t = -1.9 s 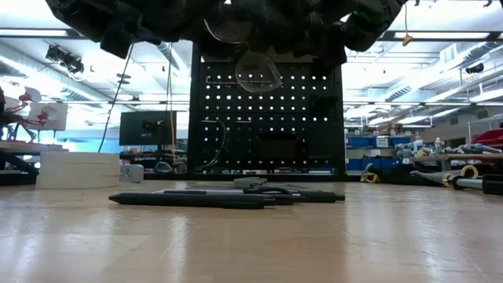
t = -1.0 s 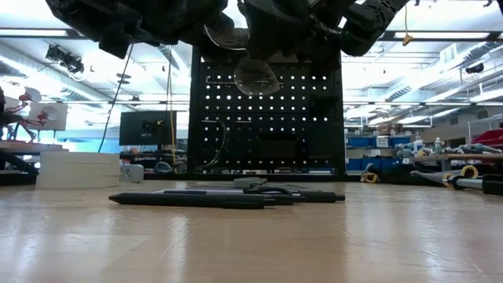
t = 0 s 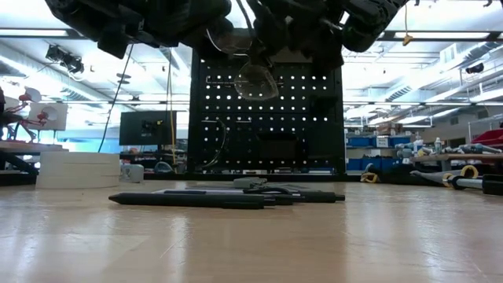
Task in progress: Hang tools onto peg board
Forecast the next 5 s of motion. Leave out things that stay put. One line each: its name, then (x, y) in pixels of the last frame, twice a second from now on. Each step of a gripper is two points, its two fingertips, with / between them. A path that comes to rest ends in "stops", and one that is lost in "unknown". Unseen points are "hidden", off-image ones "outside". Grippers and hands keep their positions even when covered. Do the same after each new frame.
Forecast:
clear safety glasses: (245, 56) (246, 54) (248, 53) (250, 51) (254, 50) (258, 49) (263, 47) (267, 44) (272, 41) stops
robot's left gripper: (225, 10)/(224, 10) (226, 10)/(226, 9) (226, 8)/(225, 7) outside outside outside (257, 10)/(257, 9) (259, 10)/(258, 9) (260, 4)/(260, 4) (260, 7)/(260, 7) (262, 8)/(262, 7)
robot's right gripper: outside (249, 5)/(238, 21) outside/(245, 16) outside/(227, 3) outside/(217, 13) (270, 27)/(263, 42) (269, 12)/(270, 14) (227, 10)/(227, 10) (242, 1)/(242, 1) (229, 9)/(229, 9) (249, 4)/(249, 4)

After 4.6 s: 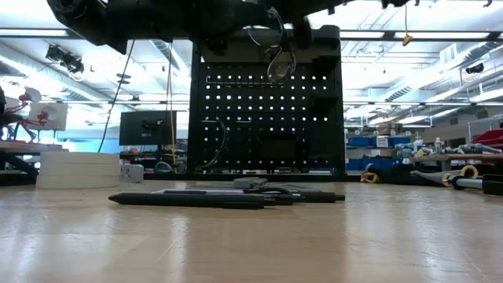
clear safety glasses: (272, 44) (272, 39) (271, 44) (271, 44) (270, 45) (271, 41) (271, 36) (268, 32) (264, 50) (264, 56) (263, 62)
robot's left gripper: (261, 11)/(261, 10) (262, 8)/(262, 8) (262, 11)/(262, 11) (263, 14)/(263, 14) (263, 15)/(263, 15) (263, 14)/(263, 14) (262, 8)/(262, 8) outside (254, 29)/(254, 28) (254, 52)/(254, 52) (255, 59)/(254, 58)
robot's right gripper: (232, 8)/(233, 9) (247, 5)/(247, 6) (241, 15)/(241, 16) (248, 26)/(248, 27) (240, 29)/(240, 29) (234, 18)/(234, 19) (232, 12)/(232, 13) outside outside/(254, 10) (235, 25)/(237, 32) (237, 28)/(238, 31)

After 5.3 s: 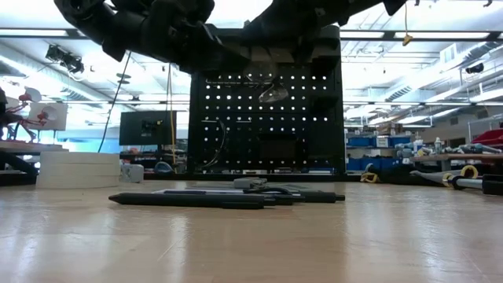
clear safety glasses: (263, 66) (262, 58) (259, 54) (250, 56) (231, 57) (235, 91) (241, 112) (242, 119) (242, 123) (241, 127) (244, 130)
robot's left gripper: (250, 68)/(247, 66) (250, 54)/(246, 51) (250, 53)/(246, 51) (219, 57)/(213, 54) (195, 61)/(194, 60) (188, 66)/(188, 66) (187, 67)/(187, 67) (187, 67)/(187, 68) (192, 59)/(193, 59) stops
robot's right gripper: (239, 26)/(240, 28) outside outside (234, 6)/(234, 10) (216, 6)/(217, 8) (229, 57)/(230, 59) (235, 77)/(236, 78) (240, 90)/(241, 91) (230, 94)/(230, 96) (236, 98)/(237, 100) (240, 96)/(242, 101)

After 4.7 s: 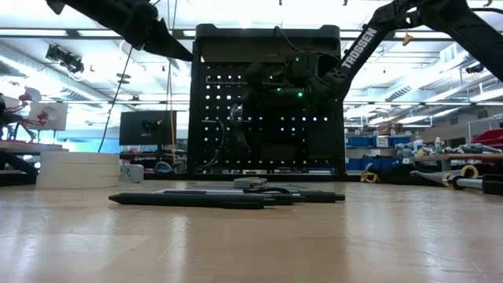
clear safety glasses: (240, 128) (246, 132) (246, 133) (245, 137) (244, 141) (244, 145) stops
robot's left gripper: (192, 59)/(193, 59) (192, 59)/(193, 59) (191, 59)/(192, 60) (190, 62)/(191, 62) (190, 61)/(191, 61) (189, 62)/(190, 63) (199, 93)/(200, 93) (241, 122)/(241, 122) (249, 130)/(249, 130) (246, 126)/(246, 126) (243, 126)/(243, 126)
robot's right gripper: (237, 98)/(238, 100) (241, 96)/(243, 103) (239, 94)/(243, 106) (242, 99)/(249, 109) (244, 108)/(252, 117) (249, 106)/(259, 114) (246, 63)/(256, 72) (271, 2)/(279, 13) (292, 8)/(298, 16) stops

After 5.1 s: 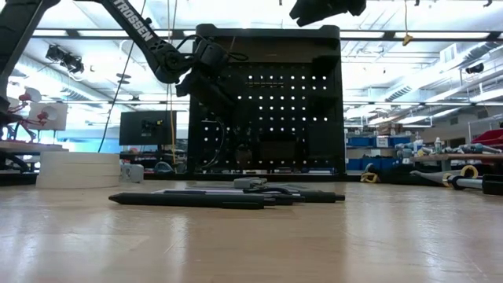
clear safety glasses: (243, 145) (235, 145) (233, 145) (238, 145) (243, 145) (238, 145) (237, 145) (238, 145) (239, 145) (239, 145) (244, 145)
robot's left gripper: (244, 126)/(244, 126) (241, 132)/(243, 132) (233, 117)/(235, 118) (228, 124)/(230, 125) (242, 125)/(244, 126) (234, 114)/(237, 115) (228, 123)/(231, 124) (240, 114)/(242, 115) (222, 114)/(225, 116) (228, 122)/(230, 124) (234, 122)/(236, 123)
robot's right gripper: (292, 9)/(299, 17) (290, 10)/(297, 18) (288, 16)/(296, 23) (292, 21)/(299, 27) (288, 23)/(295, 29) (291, 27)/(298, 32) (292, 29)/(299, 34) (292, 29)/(299, 34) (292, 30)/(299, 34) (292, 33)/(299, 37) (292, 35)/(299, 39)

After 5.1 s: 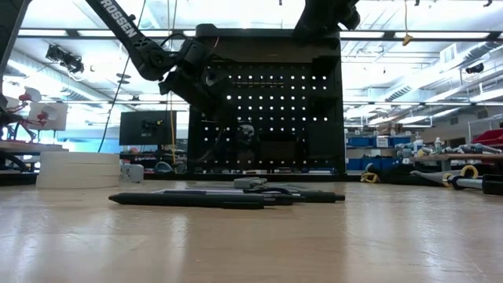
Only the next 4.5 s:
robot's left gripper: (234, 122)/(236, 123) (237, 117)/(239, 118) (228, 116)/(231, 118) (239, 124)/(241, 125) (239, 128)/(241, 130) (236, 133)/(238, 134) (241, 132)/(243, 133) (233, 87)/(235, 87) (190, 20)/(191, 17) (181, 41)/(182, 39)
robot's right gripper: (292, 35)/(299, 39) (292, 34)/(298, 39) (291, 35)/(298, 39) (289, 35)/(297, 39) (289, 35)/(296, 39) (286, 40)/(294, 44) (286, 63)/(294, 64) (282, 70)/(291, 72) (243, 89)/(255, 88) (223, 101)/(252, 95)

